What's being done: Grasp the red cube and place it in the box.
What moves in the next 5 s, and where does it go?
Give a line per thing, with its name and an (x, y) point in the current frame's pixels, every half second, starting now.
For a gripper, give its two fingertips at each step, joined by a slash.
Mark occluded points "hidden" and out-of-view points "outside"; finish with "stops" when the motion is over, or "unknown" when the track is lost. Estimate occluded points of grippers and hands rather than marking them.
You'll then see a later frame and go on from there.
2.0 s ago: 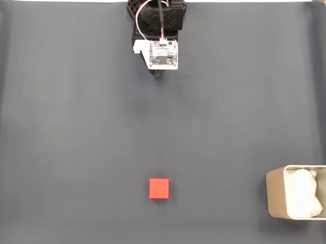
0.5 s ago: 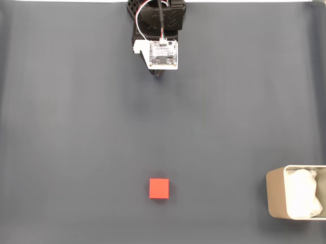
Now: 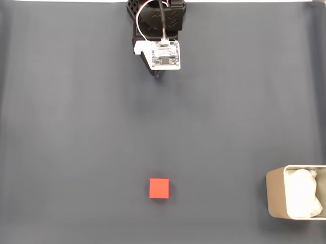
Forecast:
black robot gripper: (153, 75)/(158, 77) (153, 90)/(159, 91) (155, 97)/(162, 98) (156, 104)/(163, 104) (154, 109)/(161, 110) (153, 117)/(159, 118) (153, 137)/(160, 138) (154, 160)/(166, 160) (151, 173)/(186, 170) (142, 181)/(189, 178) (142, 187)/(189, 184)

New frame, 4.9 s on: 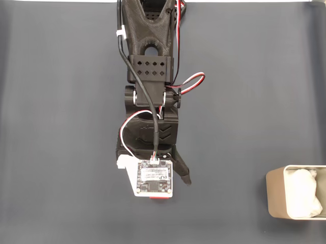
red cube: (159, 189) (159, 189) (159, 189) (159, 189) (159, 189) (159, 189) hidden hidden (160, 189) (182, 188) (219, 187)
black robot gripper: (142, 187)/(189, 184) (143, 187)/(189, 184) (143, 188)/(188, 184) (145, 188)/(190, 184) (149, 189)/(193, 184) (148, 188)/(193, 184) (150, 189)/(175, 188) (150, 189)/(169, 190) (150, 189)/(170, 190) (171, 190)/(193, 187) (206, 190)/(230, 183)

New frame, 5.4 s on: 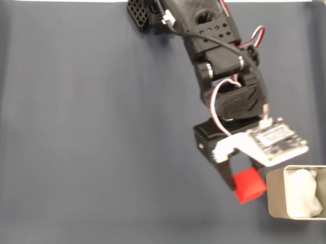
red cube: (249, 186) (287, 186) (308, 187) (316, 189) (317, 189) (317, 189) (317, 190) (303, 197) (300, 198) stops
black robot gripper: (234, 190)/(260, 179) (272, 192)/(297, 177) (294, 195)/(317, 177) (304, 197)/(325, 178) (304, 197)/(325, 179) (304, 198)/(325, 179) (305, 198)/(325, 178) (307, 199)/(325, 167) (308, 200)/(325, 166) (302, 203)/(317, 188) (252, 213)/(258, 210)

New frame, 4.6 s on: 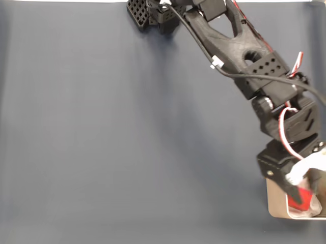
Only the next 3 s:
black robot gripper: (300, 204)/(314, 194) (231, 202)/(237, 200) (146, 147)/(154, 148) (146, 104)/(153, 104) (154, 88)/(160, 89) (155, 76)/(160, 78) (156, 74)/(162, 76)

